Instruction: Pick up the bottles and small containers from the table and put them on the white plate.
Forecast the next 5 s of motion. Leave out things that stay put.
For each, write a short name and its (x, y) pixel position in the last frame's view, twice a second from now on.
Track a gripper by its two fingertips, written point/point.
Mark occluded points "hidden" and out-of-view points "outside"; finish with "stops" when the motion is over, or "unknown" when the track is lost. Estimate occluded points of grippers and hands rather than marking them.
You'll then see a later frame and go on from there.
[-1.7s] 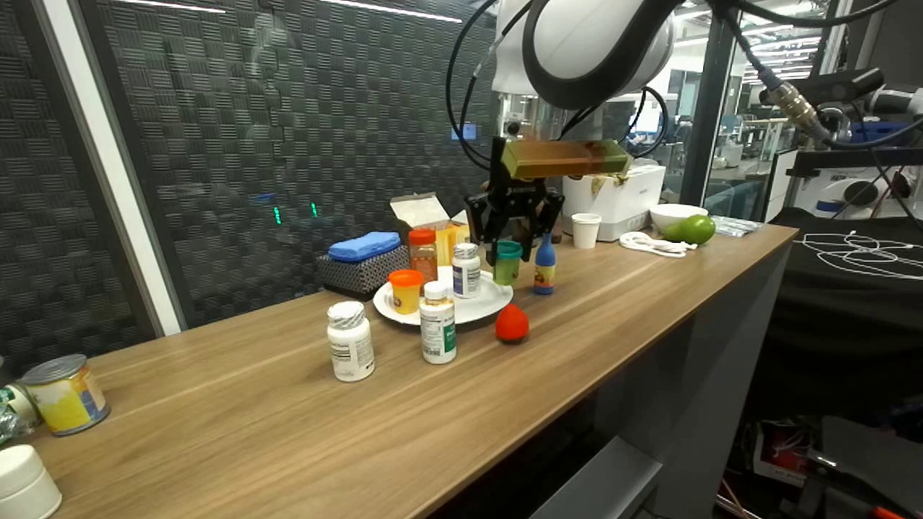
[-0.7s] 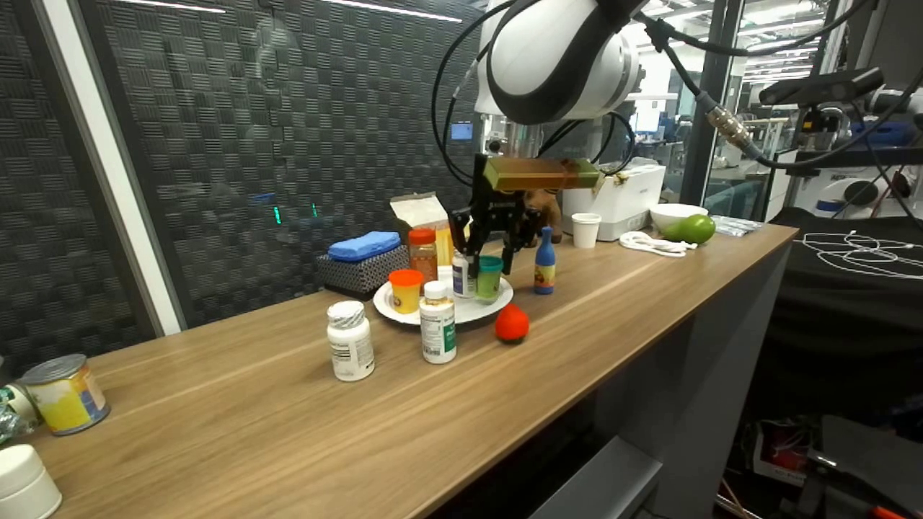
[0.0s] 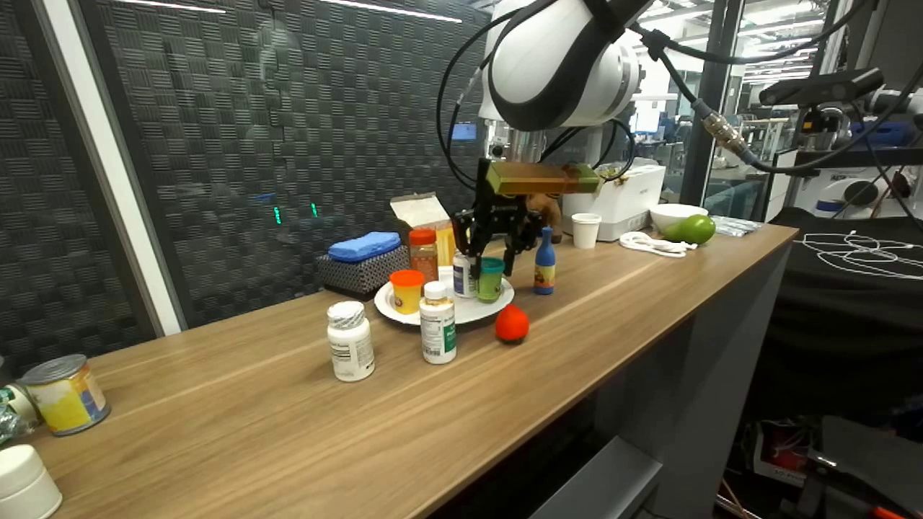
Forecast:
white bottle with green label: (437, 323) (437, 323) (437, 323) (437, 323) (437, 323) (435, 323) (435, 322) (438, 321) (438, 321) (441, 321) (434, 302)
gripper: (505, 275)/(477, 278) (497, 276)/(470, 278) (494, 274)/(461, 278) (501, 241)/(451, 251) (495, 223)/(434, 232) (488, 269)/(427, 283) (465, 277)/(402, 292) (462, 272)/(398, 286) (469, 275)/(409, 291) (456, 290)/(433, 296) (447, 274)/(426, 280)

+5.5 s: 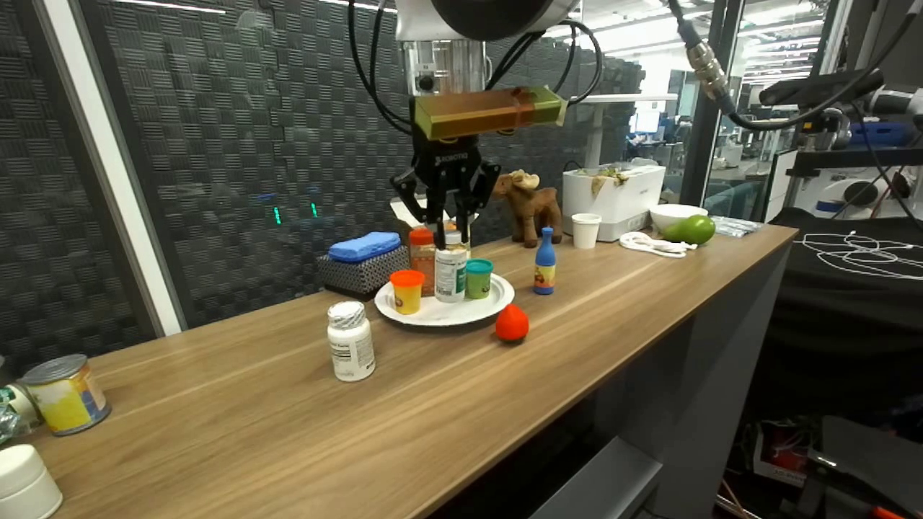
white bottle with green label: (450, 268) (451, 260) (461, 273) (476, 278) stops
gripper: (461, 239)/(441, 245) (459, 230)/(441, 235) (470, 247)/(454, 253) (484, 255)/(467, 262) (492, 252)/(469, 261) (473, 219)/(418, 239) (423, 232)/(358, 251) (382, 270)/(311, 287) (377, 288)/(308, 308) (379, 302)/(312, 324) (364, 311)/(331, 322)

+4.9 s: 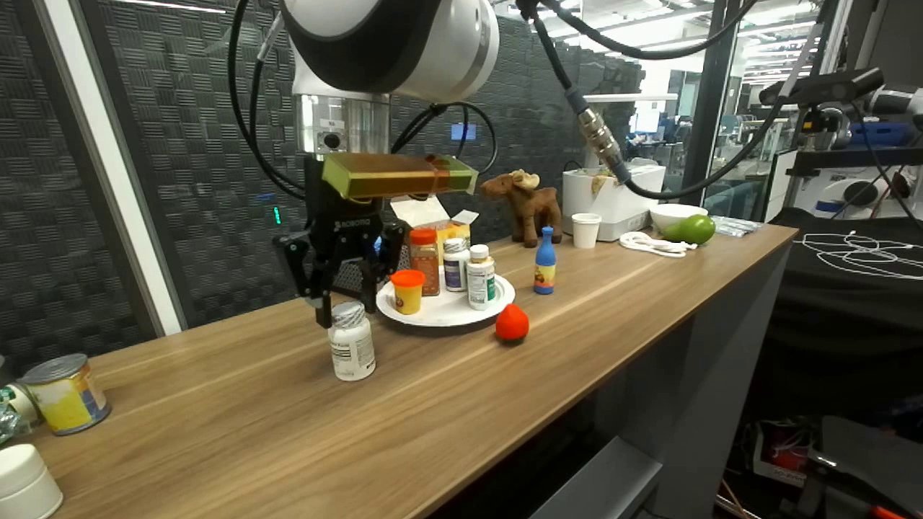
wide white pill bottle: (350, 342) (359, 314) (391, 273) (419, 258) (421, 251) (419, 237) (424, 227) (433, 232) (446, 248) (450, 261) (446, 271)
gripper: (368, 310)/(325, 324) (364, 297)/(332, 306) (404, 237)/(376, 244) (434, 235)/(407, 241) (436, 233)/(409, 239) (422, 211)/(395, 213) (437, 207)/(410, 209) (447, 211)/(420, 214) (459, 229)/(432, 233) (462, 239)/(437, 242) (458, 254)/(433, 258)

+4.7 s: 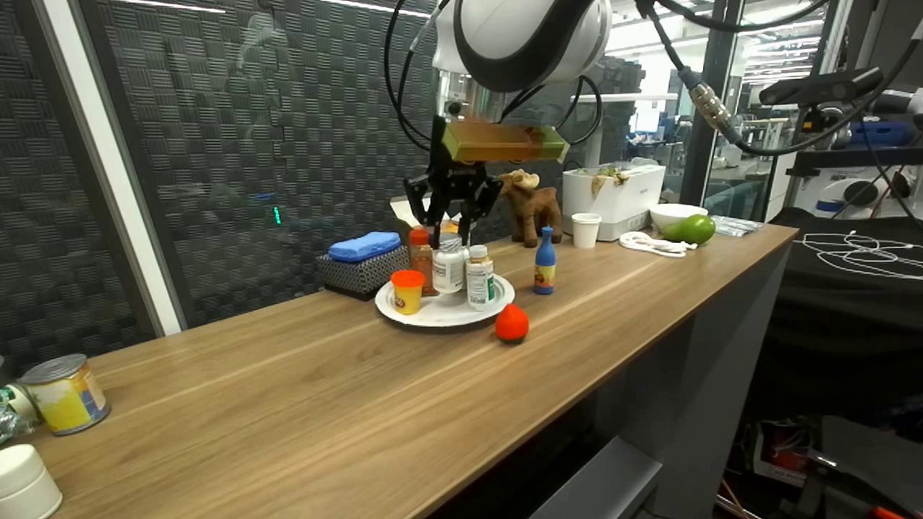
blue toy bottle: (544, 262) (544, 262) (544, 262) (544, 262) (544, 262) (544, 262) (544, 262) (544, 262) (544, 255) (529, 250) (503, 248)
gripper: (460, 243)/(435, 247) (456, 256)/(432, 260) (467, 236)/(419, 245) (511, 194)/(459, 203) (572, 193)/(522, 201) (585, 207)/(534, 212) (577, 224)/(526, 227) (559, 238)/(537, 239) (550, 236)/(539, 237) (547, 198)/(535, 201) (500, 182)/(488, 186)

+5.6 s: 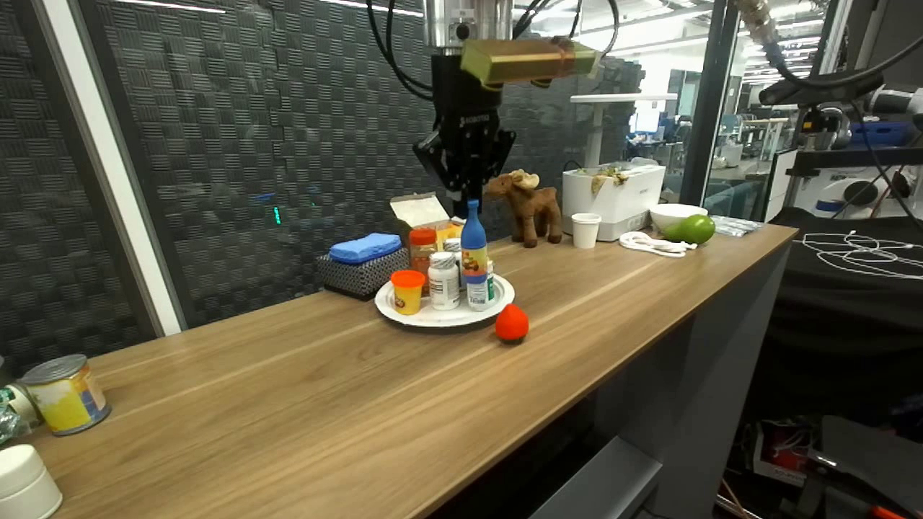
blue toy bottle: (473, 245) (437, 275) (425, 286) stops
red toy strawberry: (512, 323) (512, 323) (512, 323) (512, 323) (512, 323) (512, 323) (512, 323) (512, 323) (512, 323) (518, 320) (522, 301)
gripper: (476, 210)/(465, 213) (432, 251)/(421, 255) (424, 260)/(414, 264) (424, 261)/(413, 266) (435, 253)/(399, 272) (450, 229)/(401, 250) (507, 234)/(453, 255) (549, 296)/(499, 322) (541, 309)/(493, 334) (531, 324)/(501, 340) (534, 307)/(507, 321)

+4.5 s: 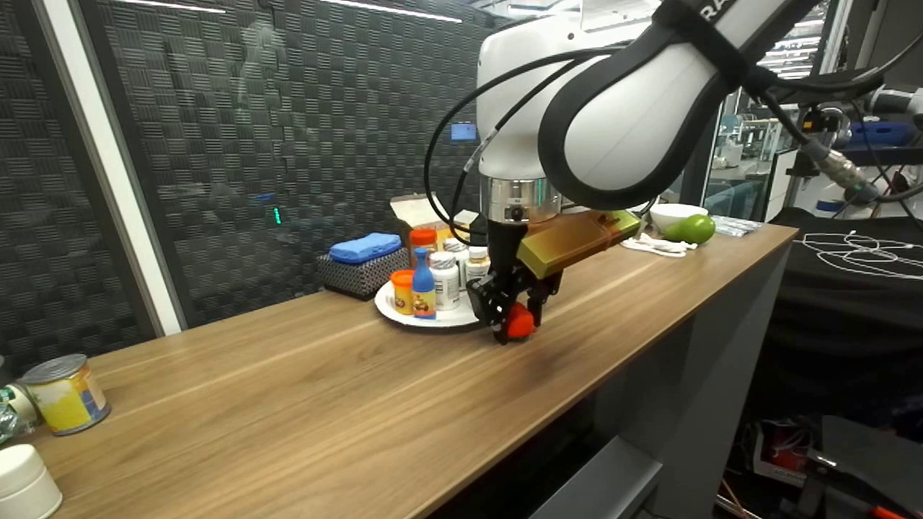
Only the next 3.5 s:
red toy strawberry: (518, 321) (522, 303) (497, 292) (475, 297) (453, 303) stops
gripper: (532, 323)/(500, 341) (534, 309)/(508, 323) (510, 297)/(483, 311) (480, 293)/(452, 305) (483, 281)/(433, 301) (497, 248)/(446, 268) (543, 178)/(490, 199) (554, 145)/(498, 165)

